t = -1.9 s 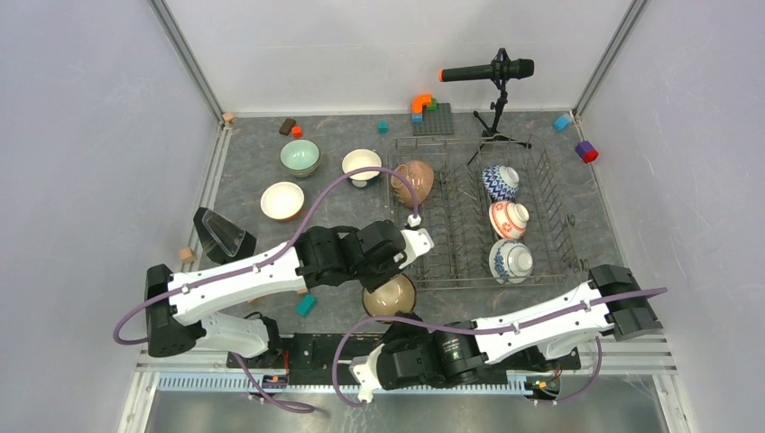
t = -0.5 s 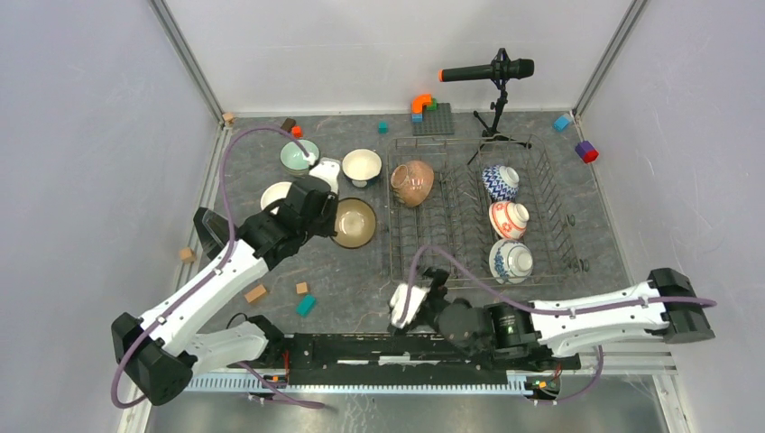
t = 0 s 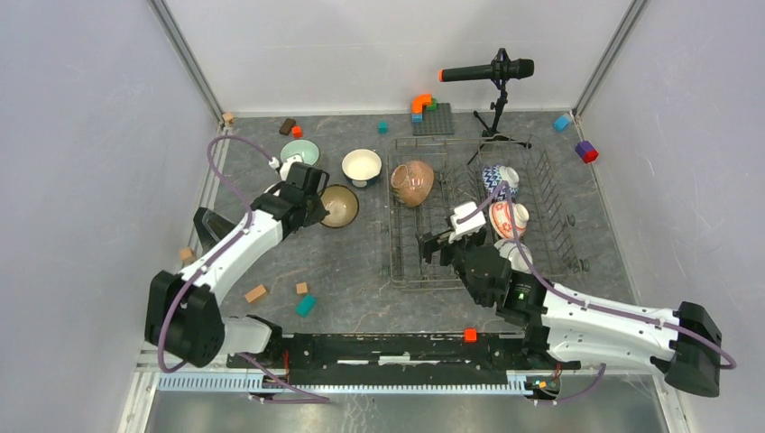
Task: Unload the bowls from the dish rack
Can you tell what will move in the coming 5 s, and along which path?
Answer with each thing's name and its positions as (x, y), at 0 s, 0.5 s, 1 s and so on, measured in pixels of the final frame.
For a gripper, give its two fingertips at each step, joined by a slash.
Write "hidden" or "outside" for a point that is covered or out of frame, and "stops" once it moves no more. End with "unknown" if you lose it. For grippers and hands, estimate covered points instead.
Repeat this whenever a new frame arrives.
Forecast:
robot's left gripper: (318, 213)/(318, 213) (315, 218)/(315, 218) (313, 220)/(313, 220) (318, 224)/(318, 224) (319, 223)/(322, 221) (314, 223)/(331, 210) (308, 202)/(335, 188) (318, 200)/(346, 191) (331, 202)/(356, 195) (339, 214)/(364, 207) (341, 217)/(367, 210)
robot's right gripper: (418, 230)/(453, 216) (426, 221)/(460, 213) (423, 232)/(454, 223) (422, 236)/(452, 225) (422, 236)/(453, 225) (422, 237)/(452, 226) (424, 220)/(456, 209) (439, 169)/(464, 171) (431, 176)/(450, 180) (422, 179)/(437, 182) (417, 180)/(428, 183)

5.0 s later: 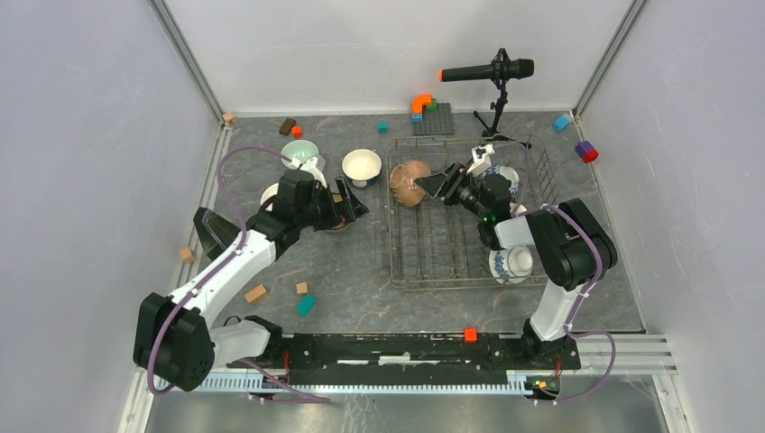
large pinkish-brown bowl: (410, 183) (409, 183) (406, 184) (404, 186) (404, 189) (408, 184) (412, 186) (416, 188) (428, 220) (424, 246) (418, 271)
robot's left gripper: (341, 217)/(367, 210) (342, 218)/(367, 211) (343, 219)/(368, 212) (343, 220)/(369, 213) (344, 220)/(369, 213) (344, 220)/(369, 213) (337, 217)/(363, 210) (310, 197)/(340, 186) (325, 174)/(351, 170) (366, 203)/(394, 217) (375, 217)/(404, 242)
robot's right gripper: (417, 180)/(427, 183) (414, 181)/(420, 184) (412, 182)/(415, 184) (407, 184)/(408, 184) (406, 185)/(407, 186) (413, 177)/(413, 178) (417, 174)/(417, 174) (412, 192)/(413, 192) (417, 242)/(418, 241) (408, 283)/(408, 280) (413, 309)/(413, 307)

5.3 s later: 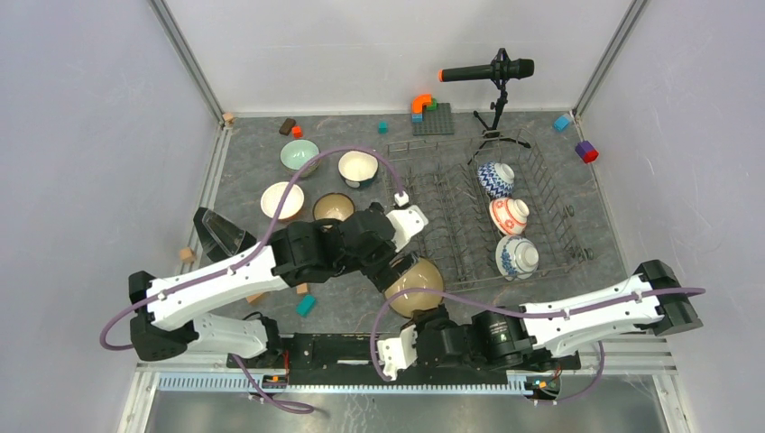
large pinkish-brown bowl: (414, 288) (407, 291) (404, 293) (404, 293) (402, 297) (391, 288) (373, 268) (354, 256) (338, 259) (326, 258) (320, 256)
robot's left gripper: (377, 239)/(399, 269) (384, 251)/(399, 275) (389, 265)/(394, 274) (390, 268)/(392, 270) (393, 272)/(394, 273) (392, 272)/(393, 273) (383, 263)/(384, 264) (320, 243)/(322, 244) (311, 262)/(312, 262) (299, 269)/(300, 268) (296, 268)/(298, 267)
robot's right gripper: (414, 314)/(414, 312) (408, 317)/(407, 315) (407, 317)/(406, 315) (406, 318)/(406, 316) (403, 326)/(399, 306) (401, 331)/(401, 296) (391, 316)/(404, 273) (402, 229)/(432, 206) (379, 237)/(409, 216) (396, 244)/(428, 226) (401, 259)/(432, 240)

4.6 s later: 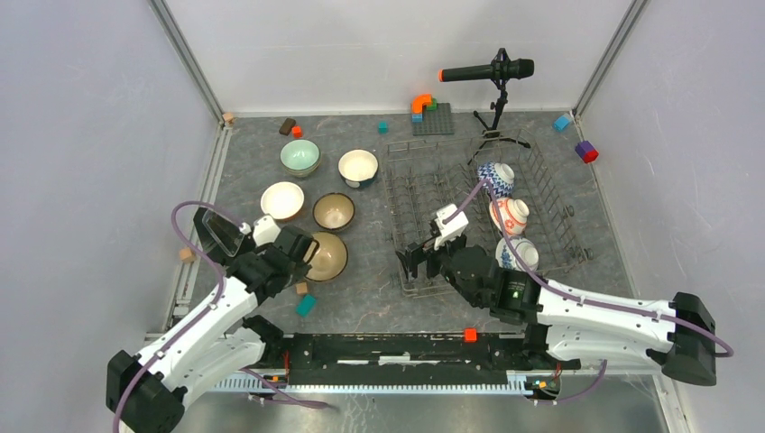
robot's left gripper: (298, 268)/(299, 267) (296, 268)/(297, 267) (295, 271)/(296, 270) (294, 272)/(305, 262) (285, 268)/(310, 247) (289, 208)/(318, 194) (332, 206)/(358, 197) (363, 232)/(389, 230) (384, 239)/(403, 239) (391, 234)/(396, 234) (391, 214)/(396, 215)
robot's right gripper: (398, 248)/(429, 230) (402, 259)/(432, 241) (404, 259)/(435, 242) (407, 259)/(438, 242) (416, 255)/(448, 240) (441, 224)/(479, 214) (480, 203)/(517, 205) (501, 222)/(534, 231) stops

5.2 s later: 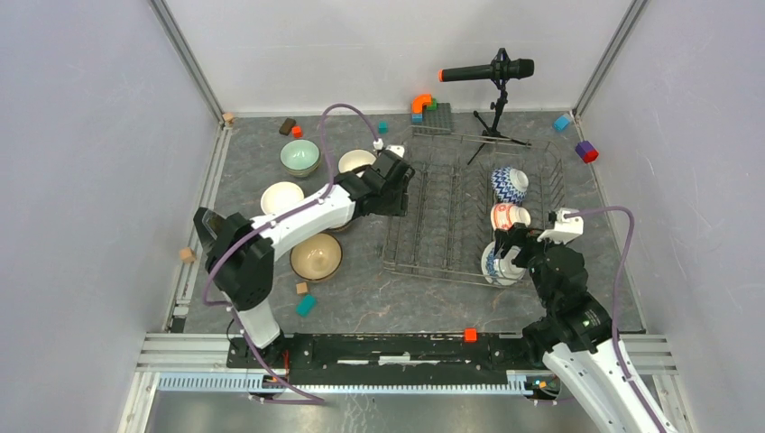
robot's left gripper: (387, 207)/(404, 209) (407, 213)/(436, 216) (455, 237)/(479, 243) (469, 252)/(489, 253) (478, 257)/(494, 257) (486, 259)/(499, 258) (487, 262)/(505, 264) (491, 264)/(507, 267) (498, 265)/(508, 268) (505, 266)/(513, 269) (496, 262)/(513, 268)
robot's right gripper: (498, 229)/(532, 233) (494, 234)/(528, 238) (497, 235)/(531, 241) (498, 241)/(529, 249) (497, 247)/(527, 257) (505, 239)/(535, 250) (505, 239)/(535, 250) (502, 236)/(531, 246) stops

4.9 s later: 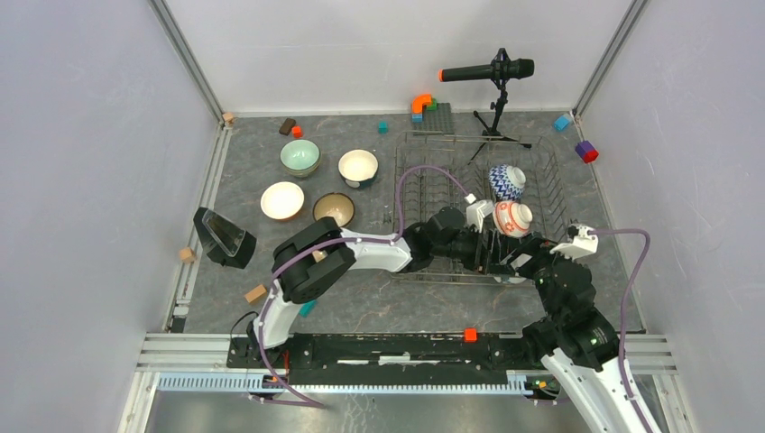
white bowl with blue flowers: (513, 261) (510, 261) (508, 262) (511, 261) (513, 261) (519, 260) (524, 260) (529, 259) (533, 258) (539, 254) (545, 250)
robot's left gripper: (499, 266)/(514, 272) (482, 251)/(505, 260) (488, 249)/(510, 259) (495, 258)/(511, 266) (502, 261)/(513, 266) (509, 266)/(517, 270) (510, 265)/(518, 268) stops

